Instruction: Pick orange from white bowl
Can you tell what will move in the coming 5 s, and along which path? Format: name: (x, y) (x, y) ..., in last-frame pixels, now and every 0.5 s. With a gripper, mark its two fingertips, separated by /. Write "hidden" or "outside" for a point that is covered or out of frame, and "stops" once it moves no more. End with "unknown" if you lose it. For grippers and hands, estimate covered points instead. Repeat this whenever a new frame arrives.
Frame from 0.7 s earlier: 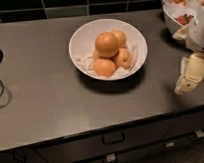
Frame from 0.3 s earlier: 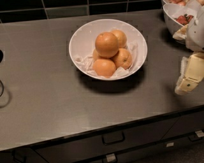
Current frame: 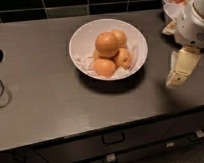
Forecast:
robot gripper: (170, 86)/(164, 32) (160, 78)/(151, 26) (151, 70)/(140, 21) (139, 62)/(126, 17) (132, 58)/(118, 14) (127, 58)/(113, 16) (118, 58)/(104, 24) (112, 57)/(99, 30) (110, 57)/(98, 32) (109, 57)/(97, 34) (108, 57)/(96, 35)

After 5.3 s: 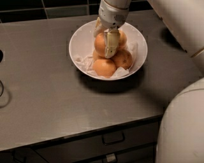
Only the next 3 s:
orange: (106, 45) (106, 45) (105, 45) (105, 44) (105, 44) (103, 41) (101, 37)
robot gripper: (108, 57)/(96, 36) (107, 57)/(95, 37) (106, 57)/(94, 39) (106, 57)/(94, 39) (105, 57)/(94, 39) (104, 54)/(92, 35) (103, 50)/(90, 29)

